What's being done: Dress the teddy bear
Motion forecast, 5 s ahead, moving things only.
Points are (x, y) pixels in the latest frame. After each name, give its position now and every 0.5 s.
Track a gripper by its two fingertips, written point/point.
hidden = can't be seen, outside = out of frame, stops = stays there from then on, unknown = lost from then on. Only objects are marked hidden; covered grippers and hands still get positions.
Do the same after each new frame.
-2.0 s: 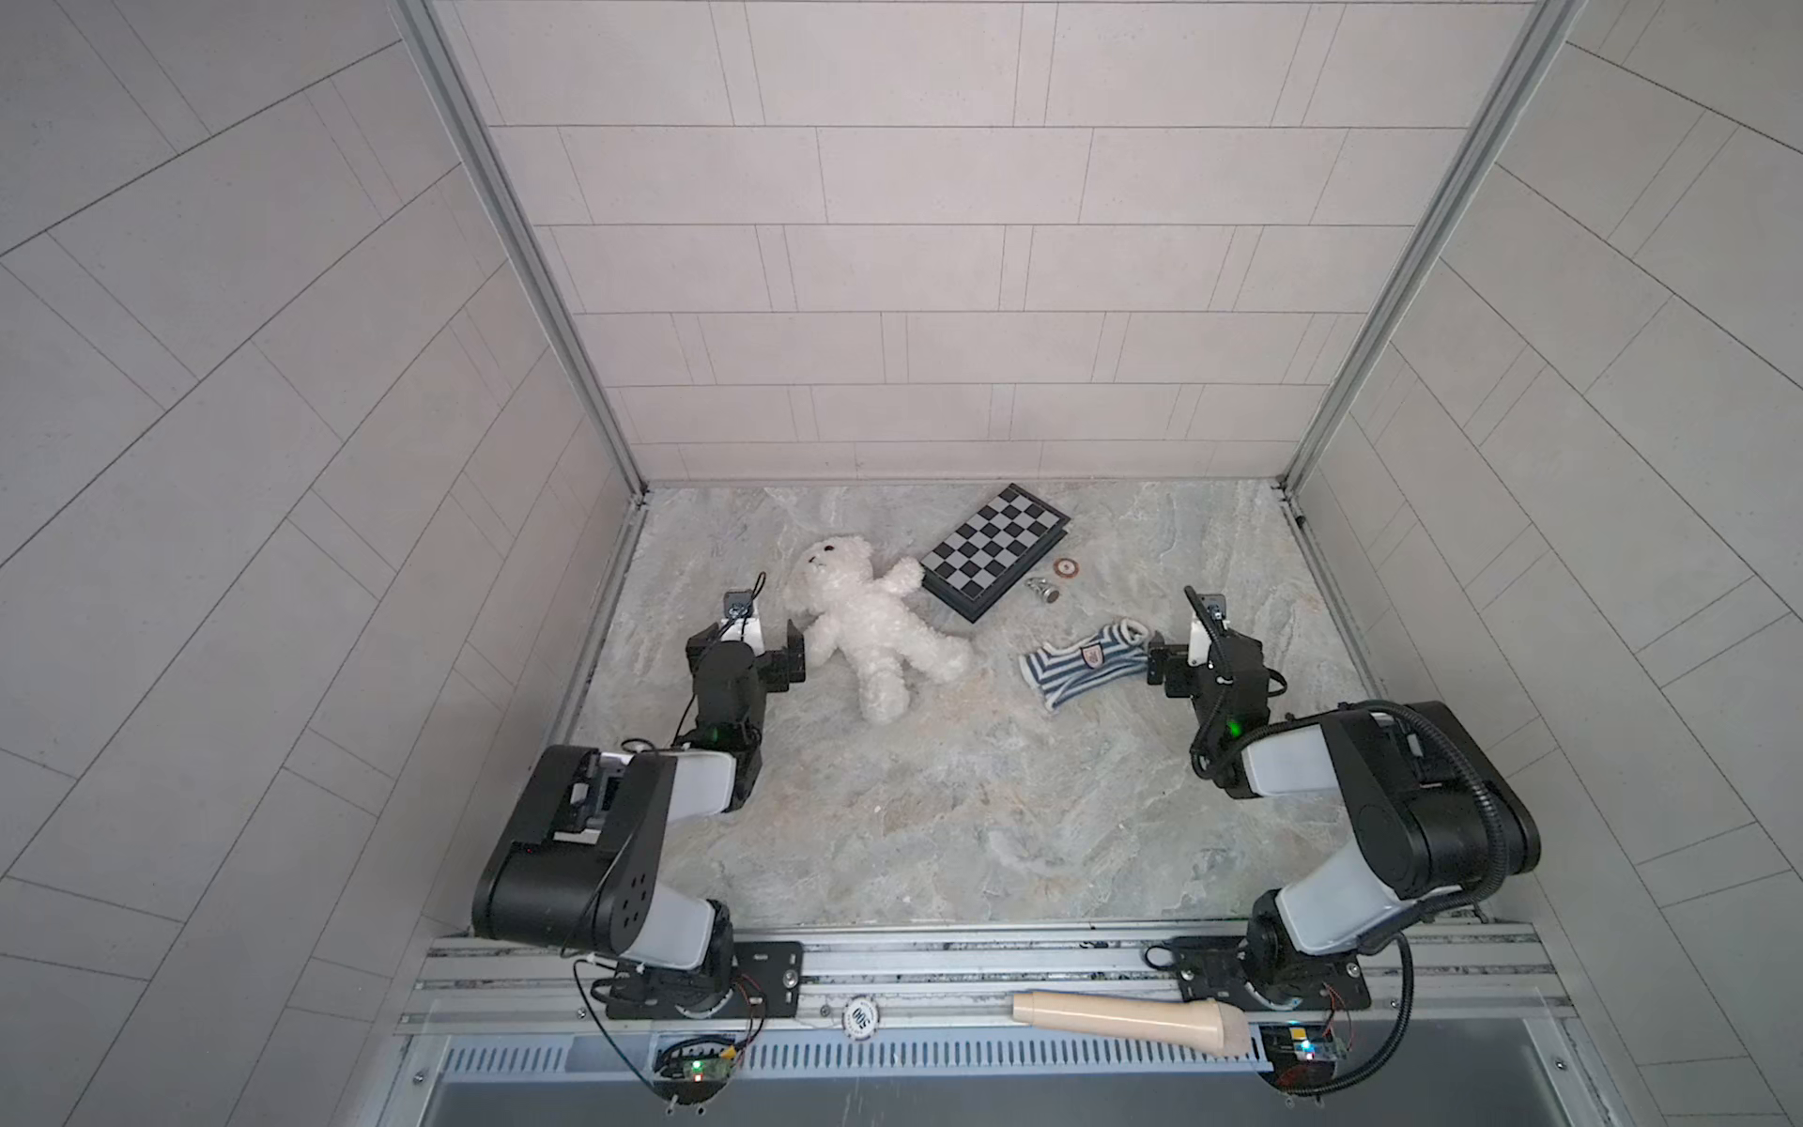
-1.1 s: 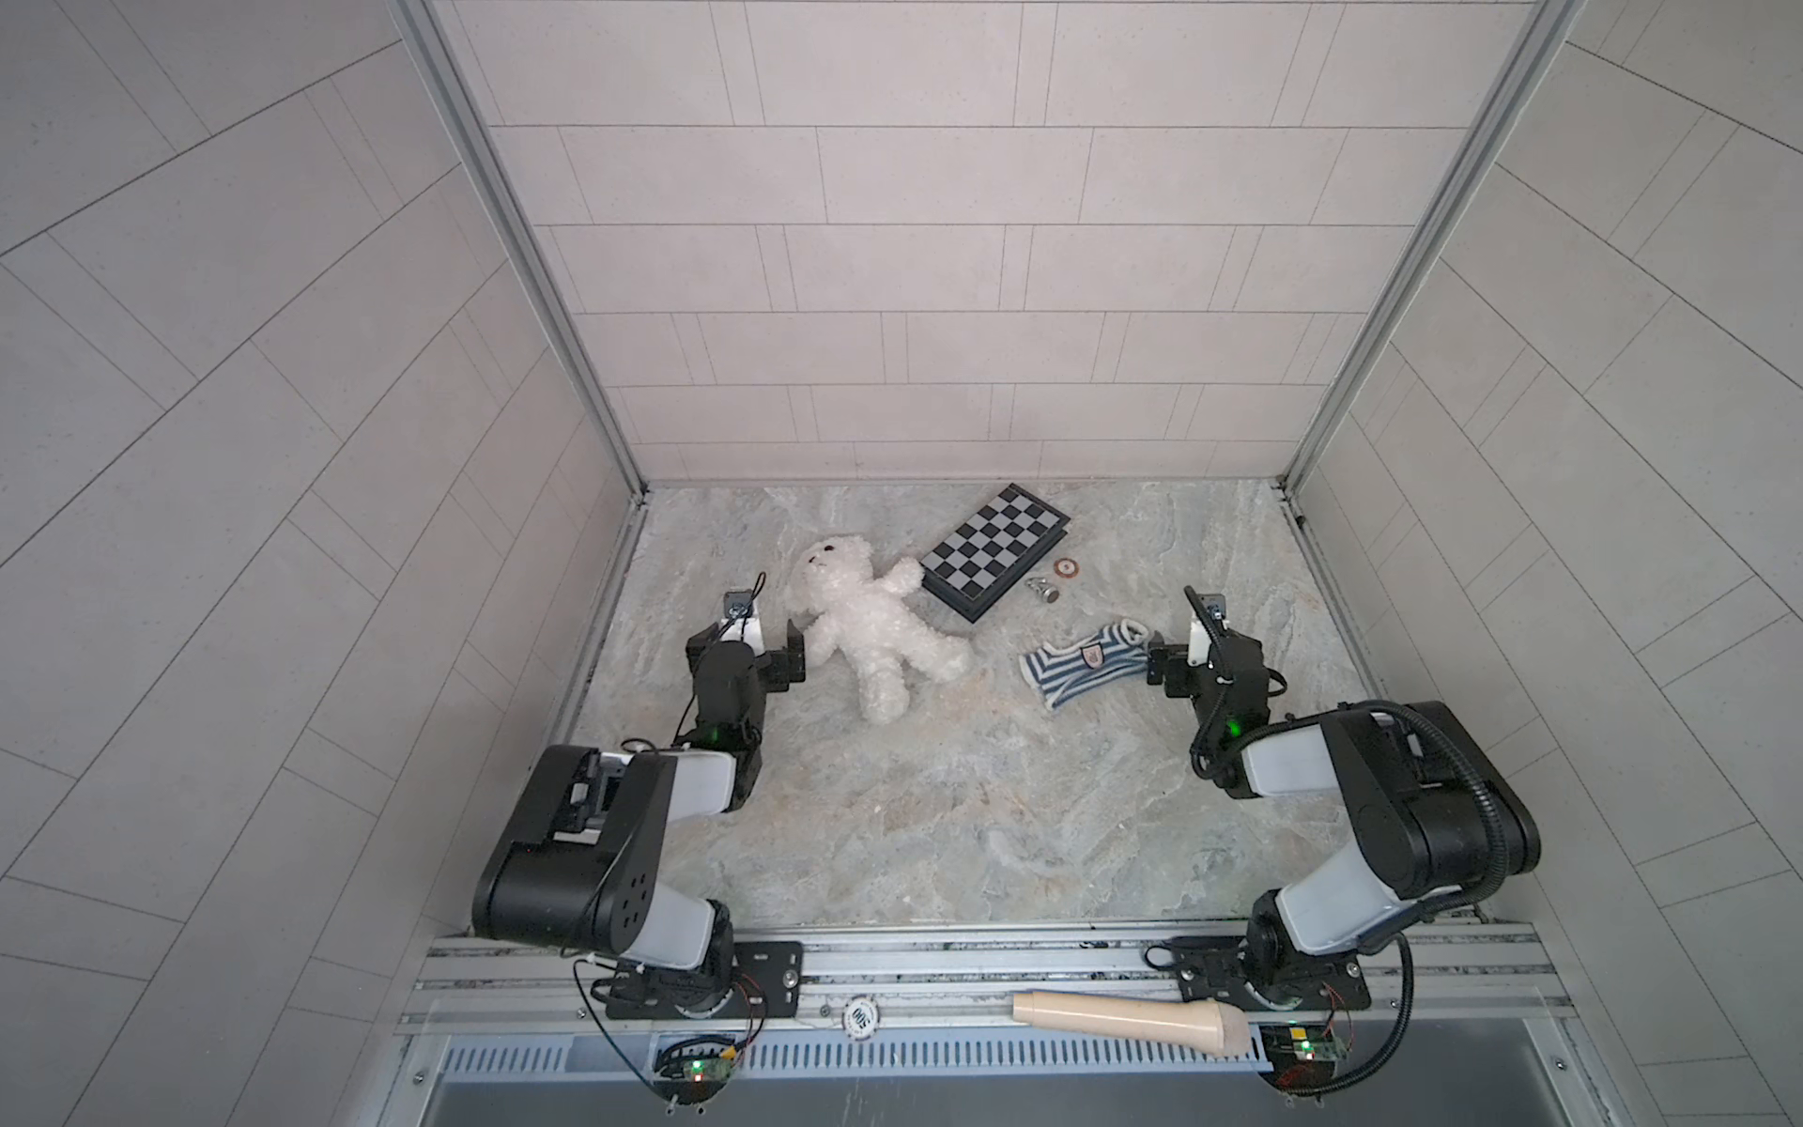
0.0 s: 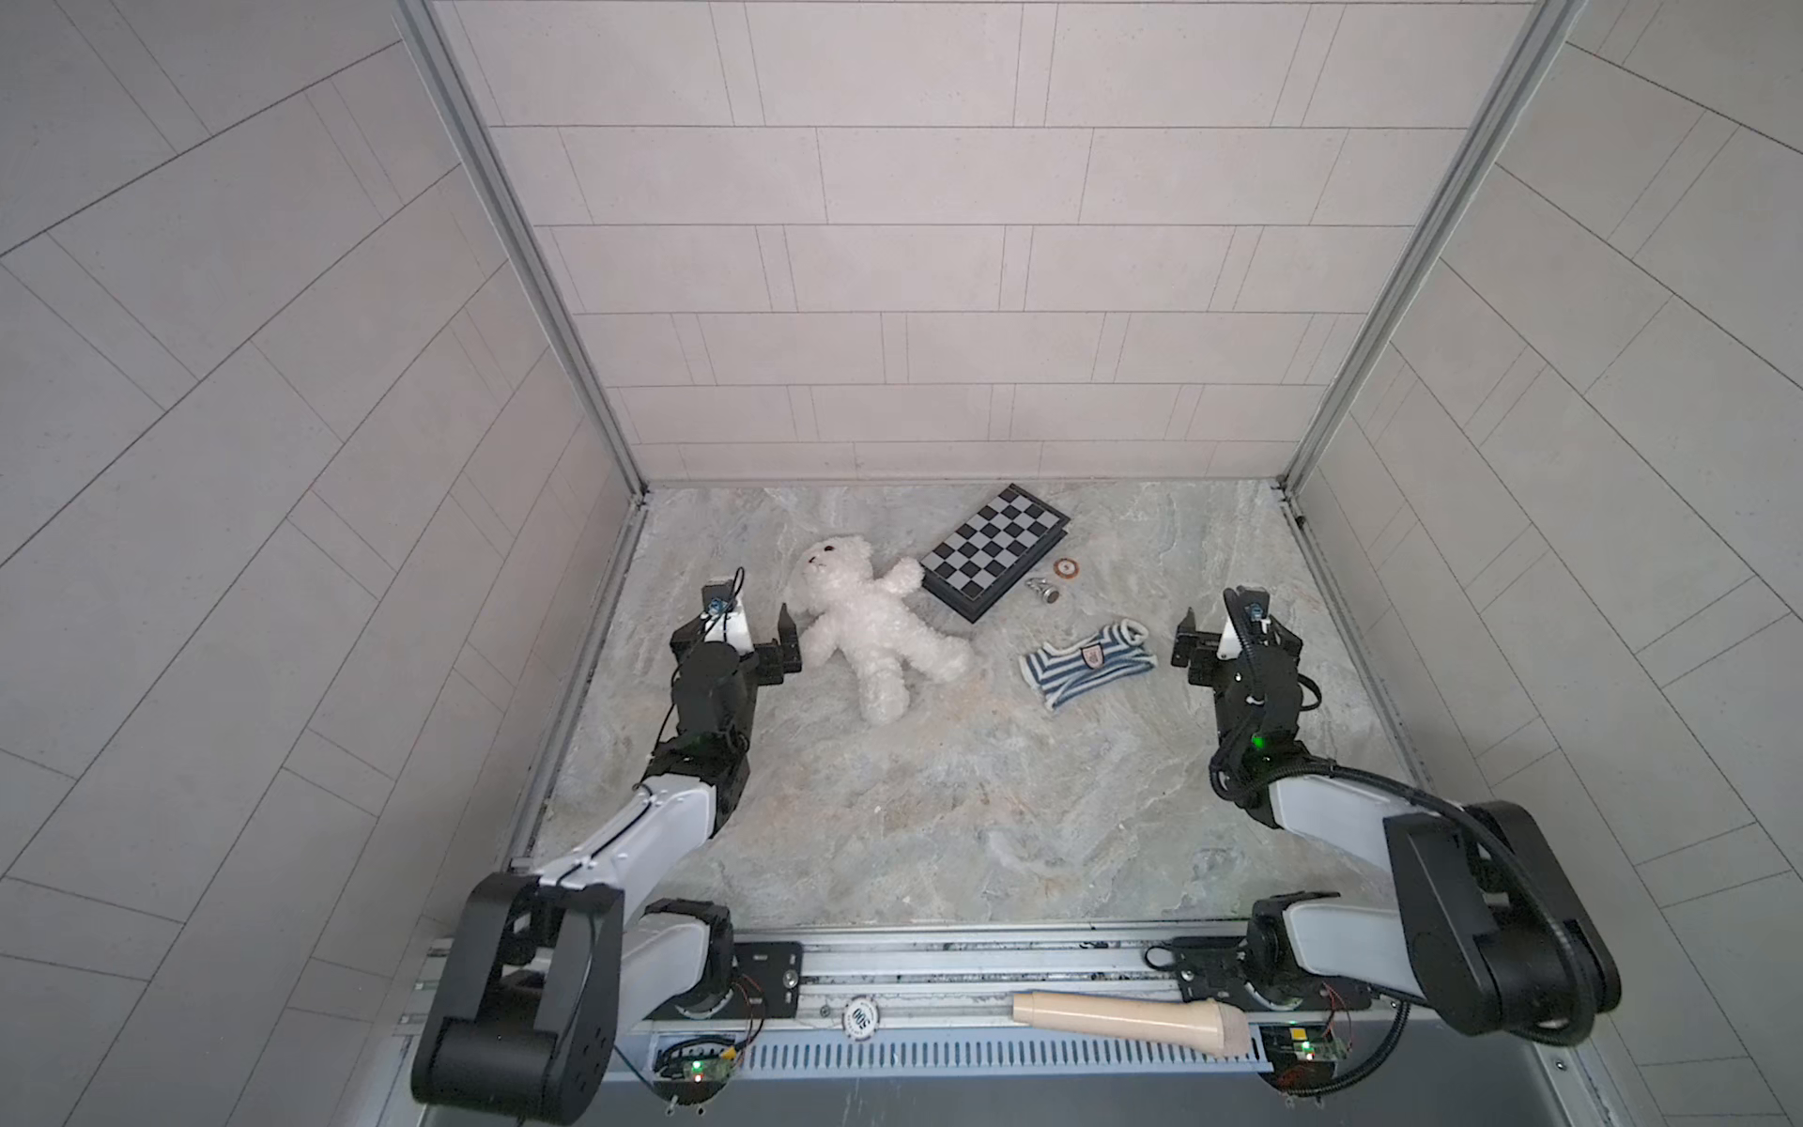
white teddy bear: (873, 623) (873, 623) (873, 623) (870, 631) (866, 644) (891, 678) (980, 745) (968, 765) stops
left gripper: (690, 620)/(786, 606) (794, 583)/(841, 578) (870, 583)/(901, 580) (873, 617)/(910, 617) (861, 646)/(900, 652) (893, 698)/(929, 718) (969, 767)/(1006, 788) (964, 778)/(1003, 822) (978, 722)/(1011, 750) (981, 733)/(1010, 761) (982, 745)/(1007, 773)
right gripper: (1186, 611)/(1273, 620) (1145, 603)/(1206, 602) (1076, 642)/(1124, 634) (1054, 645)/(1099, 634) (1066, 636)/(1107, 625) (1083, 619)/(1110, 617) (1107, 606)/(1119, 623) (1109, 606)/(1121, 625) (1107, 615)/(1118, 631) stops

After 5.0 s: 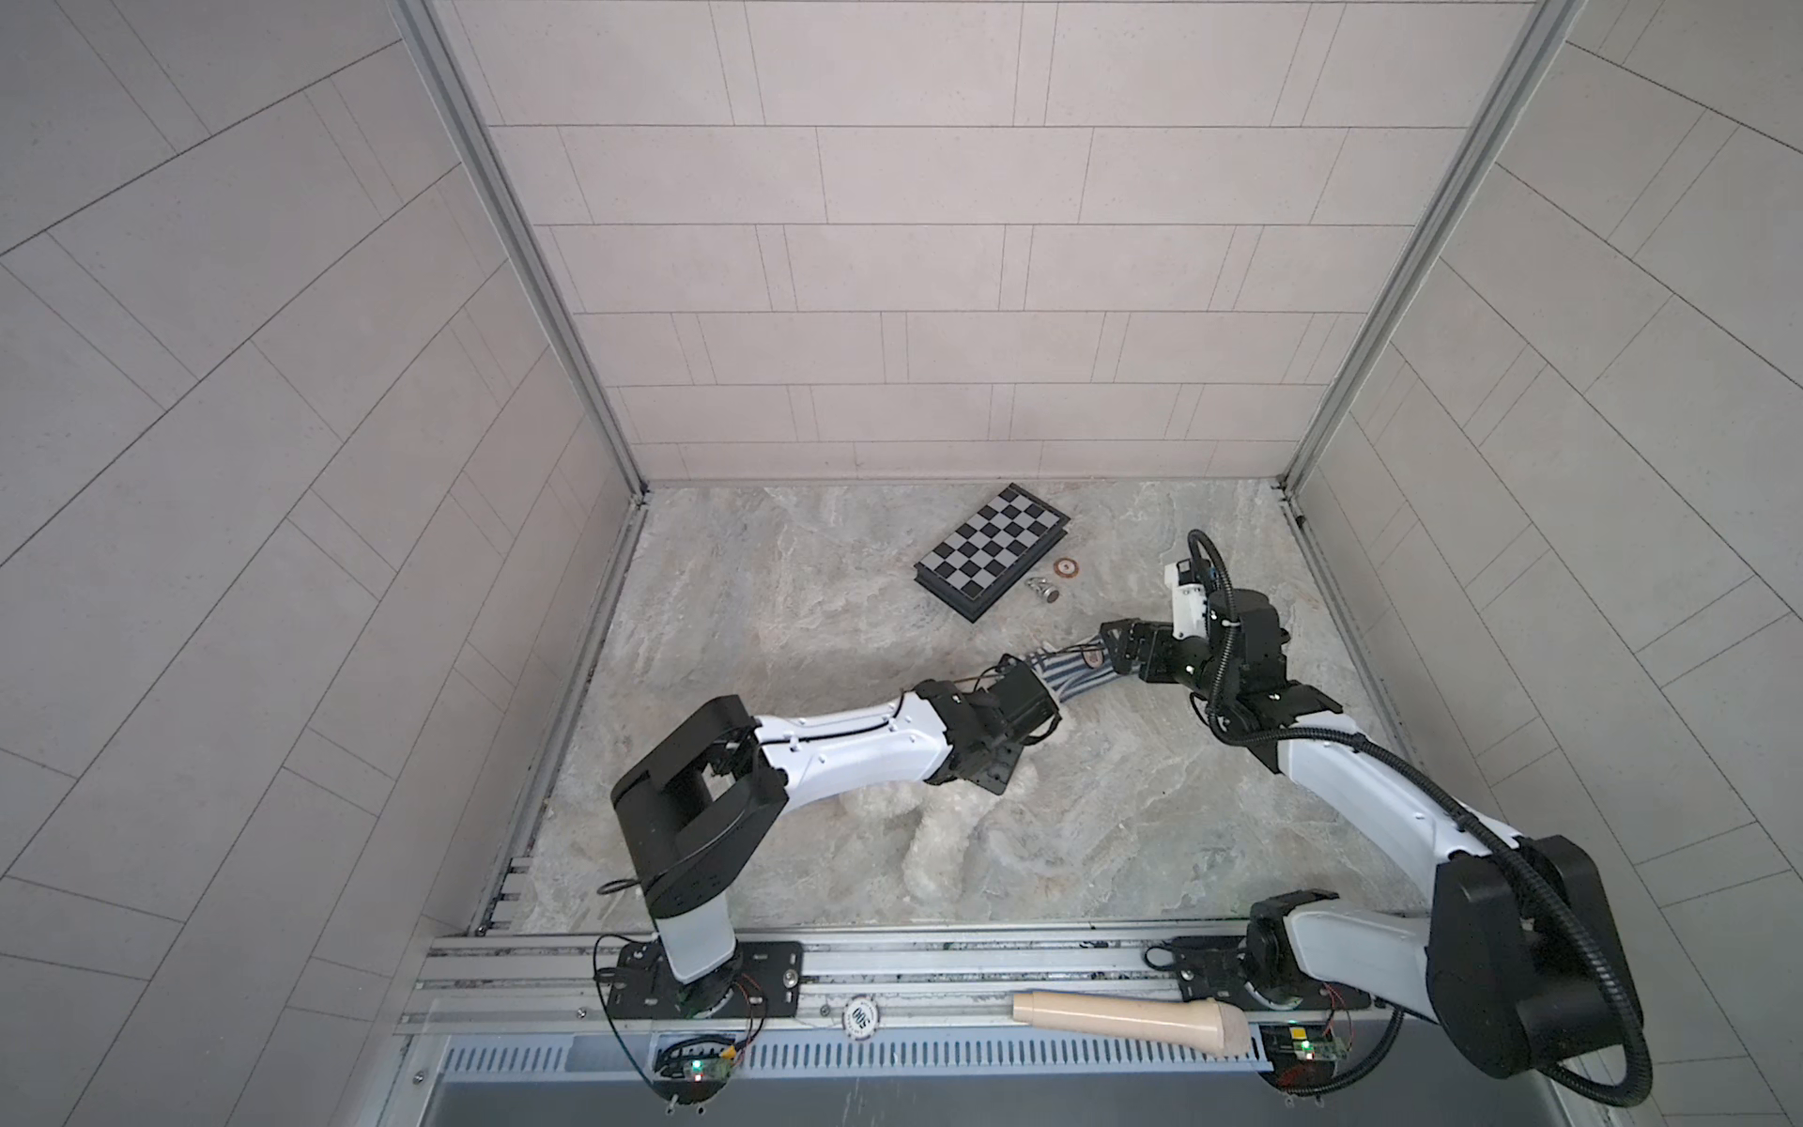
white teddy bear: (964, 772) (945, 763) (906, 741) (888, 730) stops
blue and white striped shirt: (1087, 662) (1086, 663) (1083, 664) (1078, 668) (1073, 673) hidden (1011, 677) (1009, 689) (1003, 716) stops
left gripper: (983, 744)/(1009, 772) (950, 744)/(972, 767) (889, 724)/(916, 740) (862, 715)/(890, 727) (852, 715)/(880, 726) stops
right gripper: (1101, 625)/(1113, 642) (1068, 640)/(1080, 657) (1040, 656)/(1053, 673) (1022, 670)/(1035, 690) (987, 685)/(999, 703) (956, 678)/(969, 693) (987, 666)/(998, 684) (998, 690)/(1010, 710) (992, 724)/(1006, 744) stops

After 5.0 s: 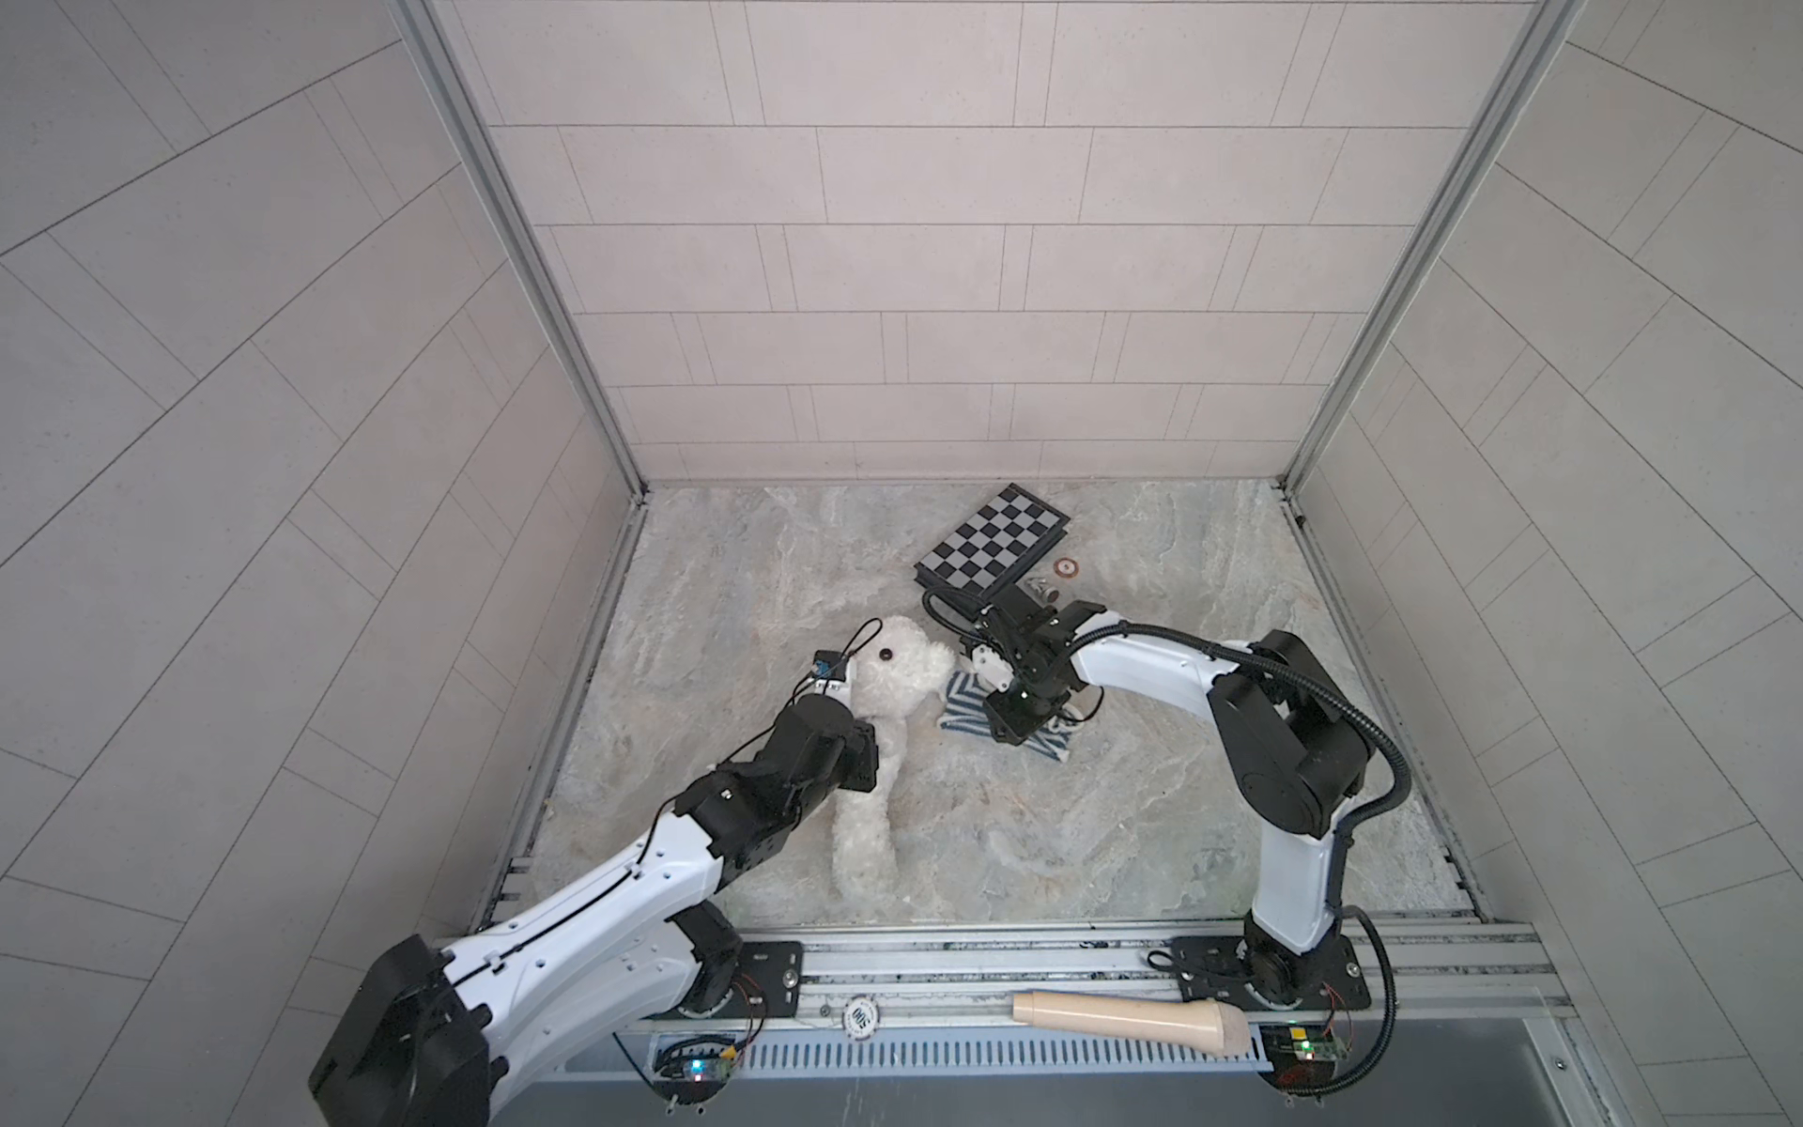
white teddy bear: (876, 738) (873, 741) (871, 743) (885, 749) (901, 755) (904, 750) (890, 749) (887, 749) (887, 749) (890, 752) (906, 775)
left gripper: (848, 724)/(876, 735) (845, 727)/(873, 738) (845, 727)/(873, 738) (857, 733)/(885, 746) (870, 741)/(899, 755) (870, 736)/(899, 750) (856, 735)/(884, 749) (854, 735)/(882, 749) (854, 735)/(882, 749) (856, 738)/(885, 753) (875, 757)/(904, 778)
right gripper: (986, 716)/(1003, 735) (986, 713)/(1003, 733) (988, 710)/(1005, 730) (994, 696)/(1011, 715) (1000, 679)/(1017, 699) (1014, 693)/(1033, 715) (1020, 711)/(1037, 731) stops

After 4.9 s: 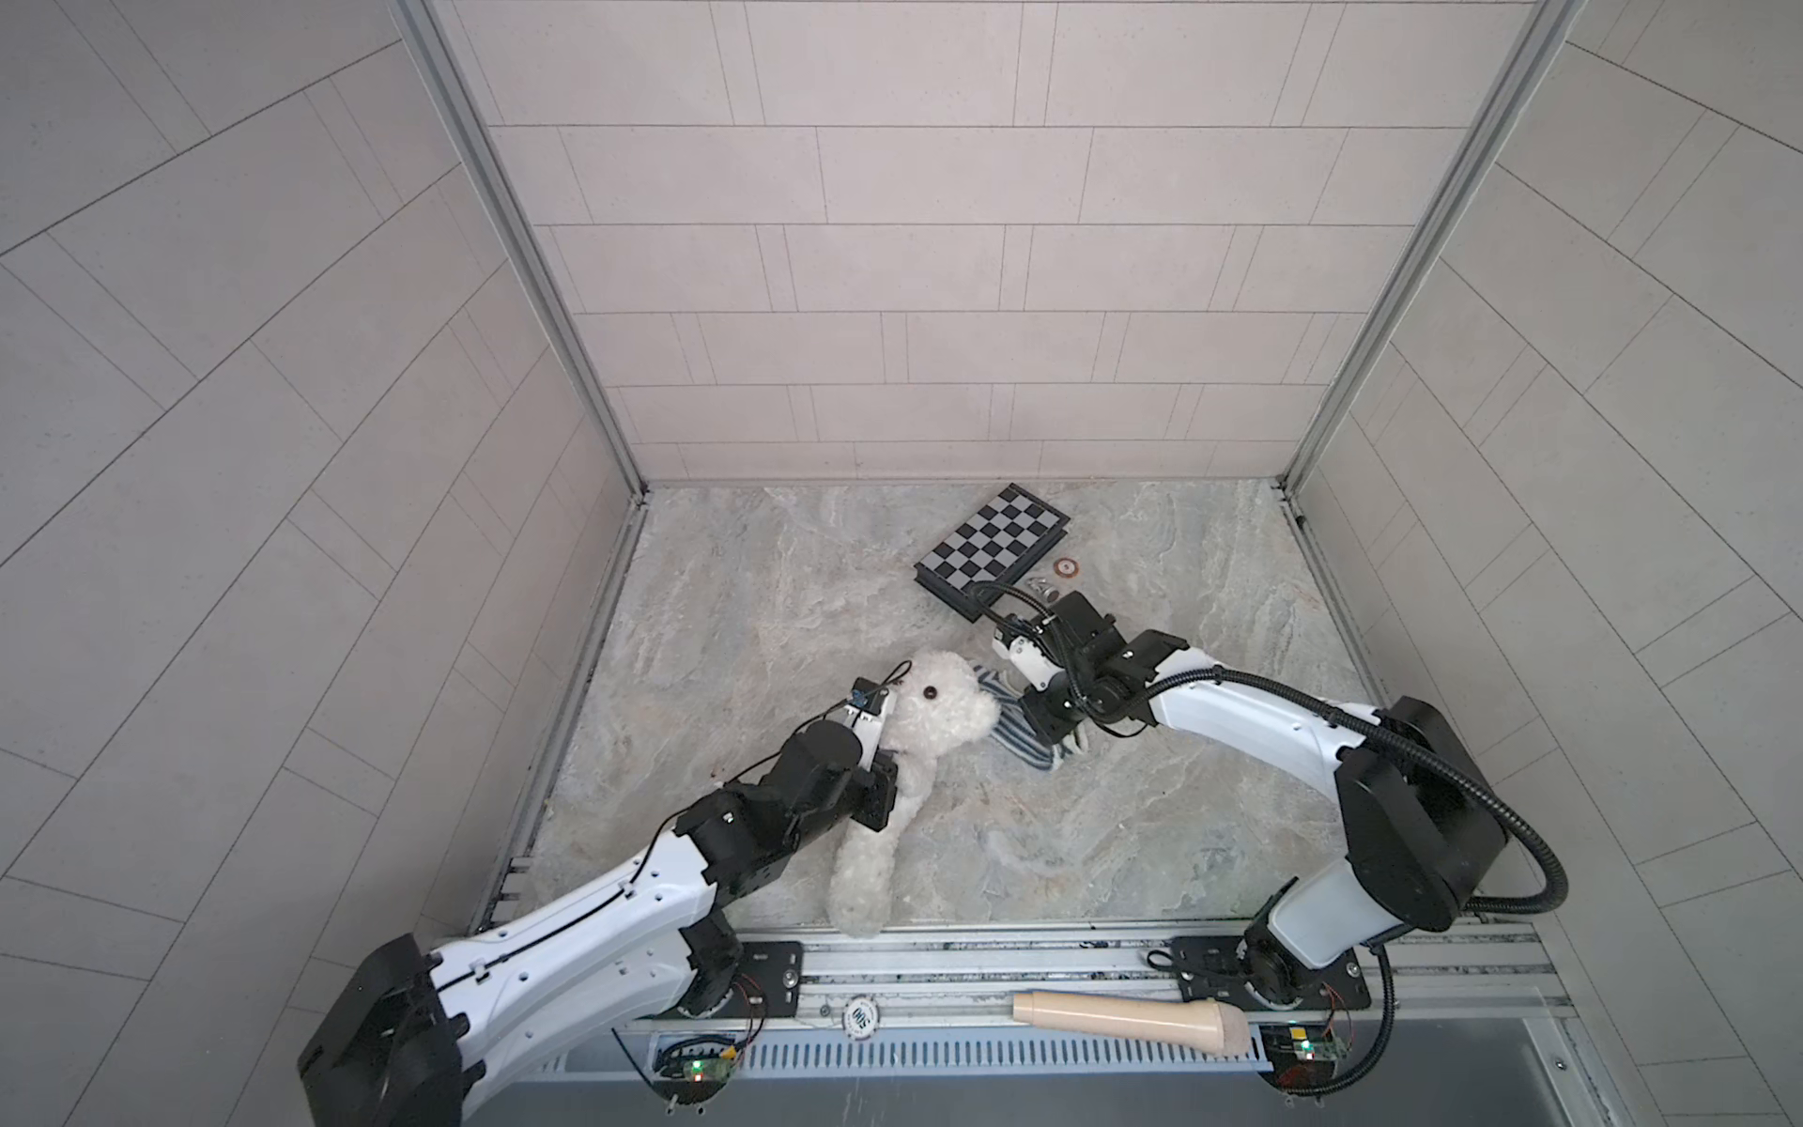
white teddy bear: (899, 764) (935, 820) (949, 823) (928, 787) (898, 756) (885, 737) (885, 731) (899, 724) stops
blue and white striped shirt: (1023, 721) (1011, 710) (1003, 710) (979, 684) (962, 673) (953, 652) (954, 638) (964, 645) (969, 651) (975, 671) (975, 683)
left gripper: (868, 747)/(896, 766) (904, 797)/(935, 823) (918, 800)/(952, 828) (902, 777)/(943, 805) (855, 759)/(917, 787) (832, 747)/(904, 777) (831, 742)/(906, 775) (831, 744)/(910, 780) (837, 747)/(913, 780) stops
right gripper: (1020, 713)/(1040, 733) (1023, 693)/(1040, 716) (1020, 696)/(1034, 707) (1008, 708)/(1017, 719) (989, 725)/(995, 736) (975, 738)/(979, 747) (977, 719)/(975, 739) (1037, 561)/(1020, 592) (978, 606)/(989, 620) (983, 645)/(995, 656) (983, 673)/(995, 685)

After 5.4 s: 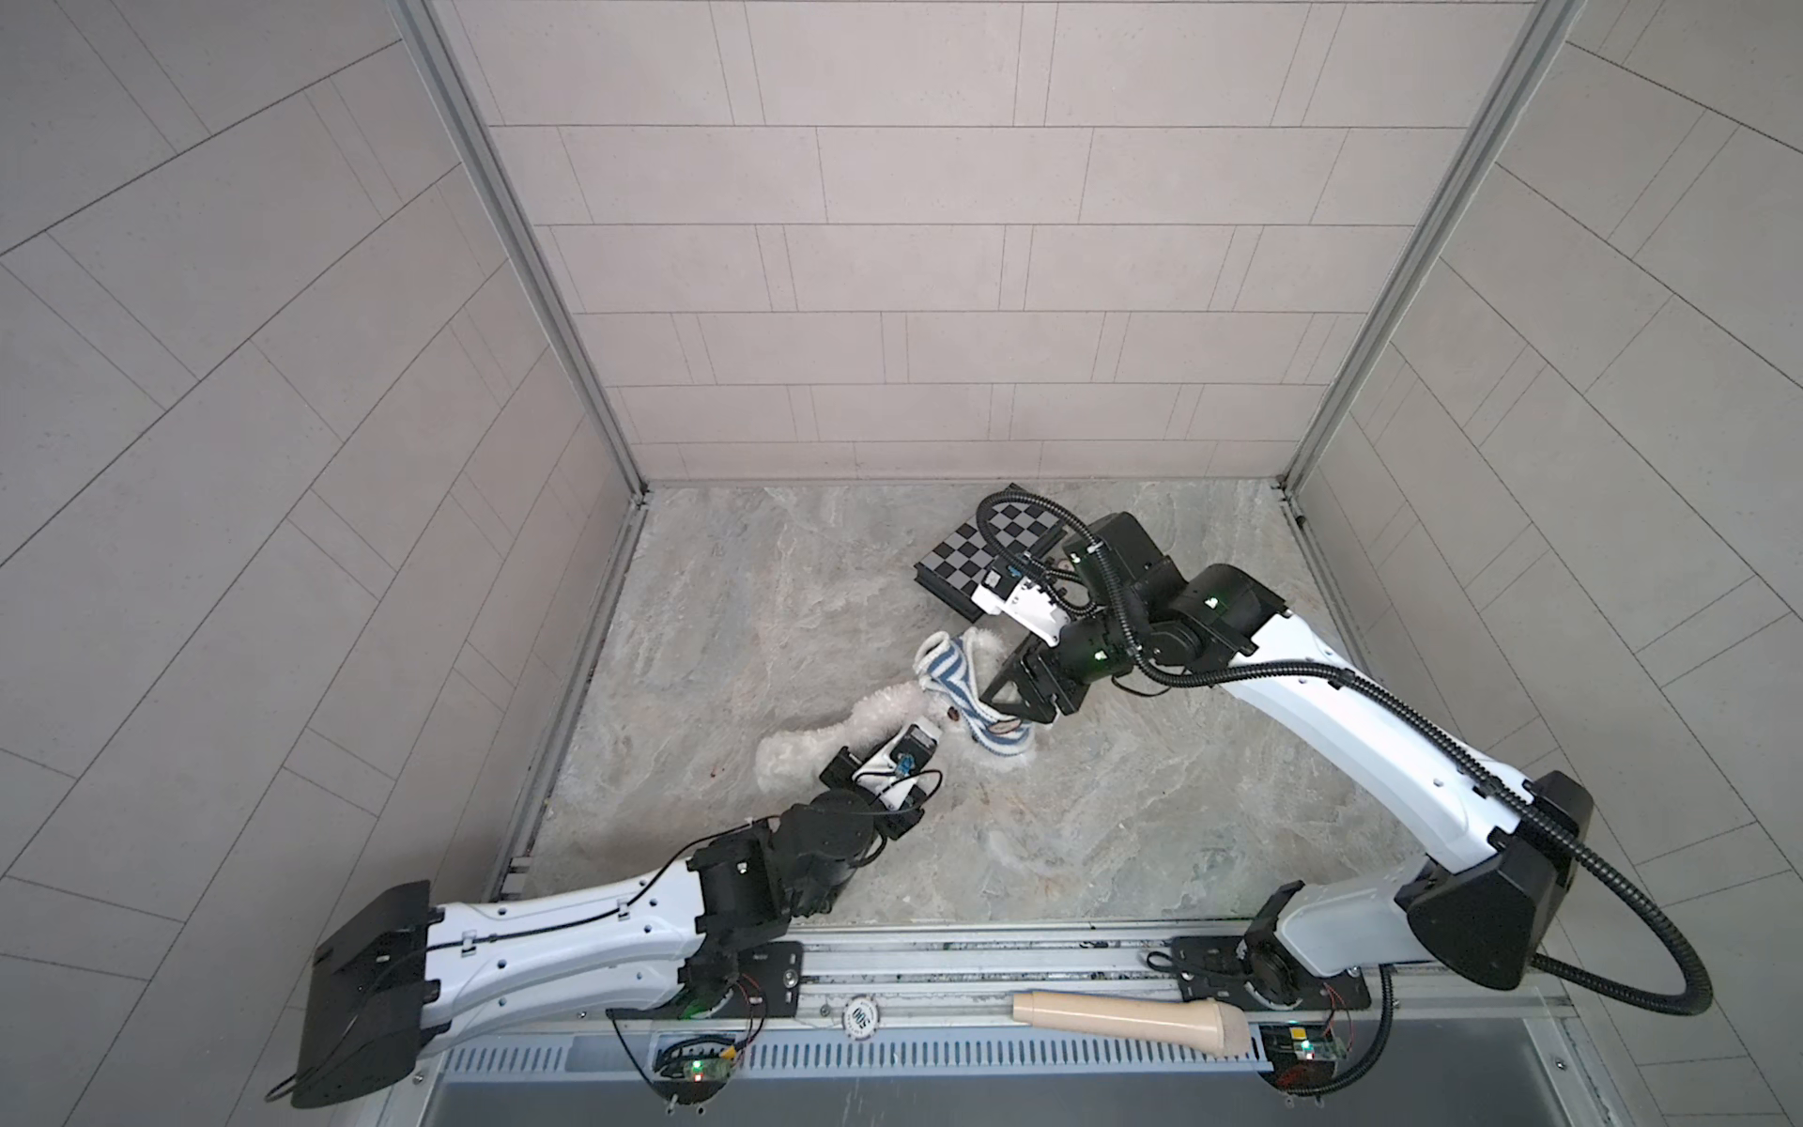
white teddy bear: (910, 727) (912, 725) (914, 723) (916, 724) (917, 727) (936, 707) (965, 661) (956, 651) (950, 657) stops
blue and white striped shirt: (975, 693) (977, 688) (980, 685) (984, 688) (987, 694) (1007, 691) (1029, 676) (1021, 673) (1016, 678) stops
left gripper: (851, 749)/(924, 789) (853, 748)/(926, 789) (855, 747)/(928, 789) (858, 748)/(931, 789) (860, 749)/(934, 789) (881, 731)/(941, 764) (939, 703)/(960, 717) (968, 689)/(977, 698) (968, 683)/(978, 691) (960, 676)/(968, 688) (948, 671)/(953, 685)
right gripper: (983, 696)/(995, 707) (983, 684)/(995, 695) (984, 674)/(996, 685) (986, 676)/(998, 689) (988, 685)/(1002, 699) (1010, 682)/(1022, 695) (1033, 672)/(1042, 684) (1027, 672)/(1035, 683) (1025, 682)/(1034, 693) (1029, 687)/(1038, 699) (1036, 693)/(1044, 703)

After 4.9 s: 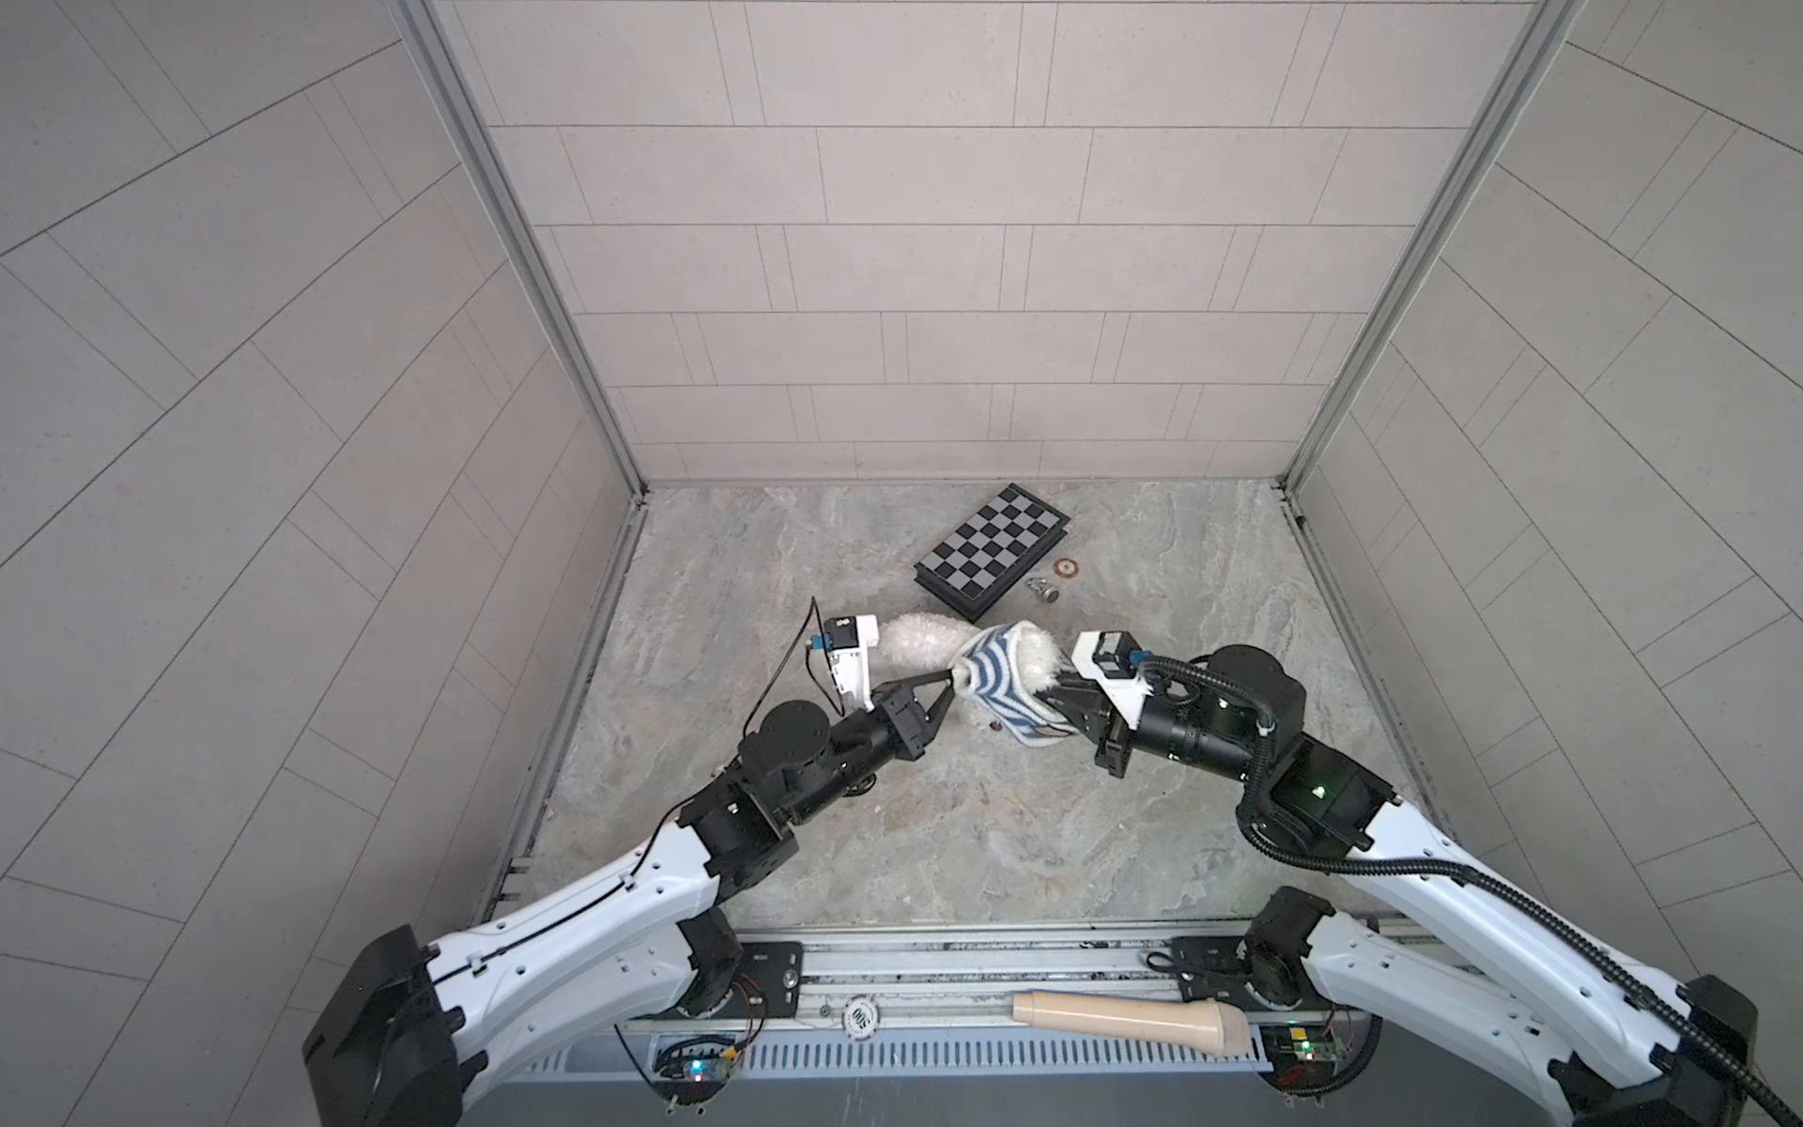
white teddy bear: (944, 665) (958, 668) (976, 609) (1015, 569) (1019, 566) (1013, 564) stops
blue and white striped shirt: (1014, 685) (1009, 699) (1019, 629) (1034, 605) (1033, 600) (1027, 599) (1022, 605) stops
left gripper: (952, 671)/(958, 685) (933, 673)/(935, 685) (966, 666)/(973, 678) (1002, 664)/(1013, 676) (1021, 640)/(1030, 651) (1027, 645)/(1035, 653) (1021, 656)/(1028, 664) (1015, 667)/(1021, 675) stops
right gripper: (1034, 690)/(1042, 702) (1042, 702)/(1051, 710) (1046, 629)/(1054, 642) (1056, 606)/(1062, 623) (1053, 605)/(1058, 622) (1047, 604)/(1053, 621) (1043, 608)/(1049, 625) stops

